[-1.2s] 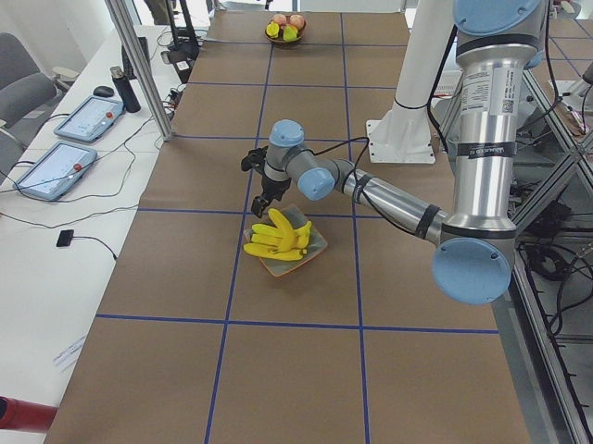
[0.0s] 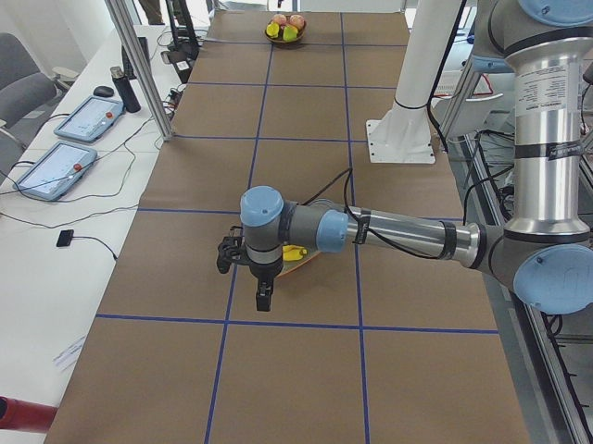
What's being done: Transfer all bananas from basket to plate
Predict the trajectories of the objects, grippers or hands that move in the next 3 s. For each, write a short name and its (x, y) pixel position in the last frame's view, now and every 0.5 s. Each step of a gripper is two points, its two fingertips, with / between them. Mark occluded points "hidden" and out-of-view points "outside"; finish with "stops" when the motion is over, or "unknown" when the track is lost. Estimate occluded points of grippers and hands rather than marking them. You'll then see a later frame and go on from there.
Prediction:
robot's left gripper: (266, 308)/(271, 278) (273, 336)/(277, 302) (283, 341)/(287, 306) (292, 347)/(295, 311) (298, 351)/(301, 315) (303, 353)/(304, 318) (303, 354)/(305, 318)
robot's right gripper: (279, 16)/(273, 9) (279, 16)/(273, 9) (279, 15)/(274, 8) (280, 7)/outside (284, 6)/outside stops

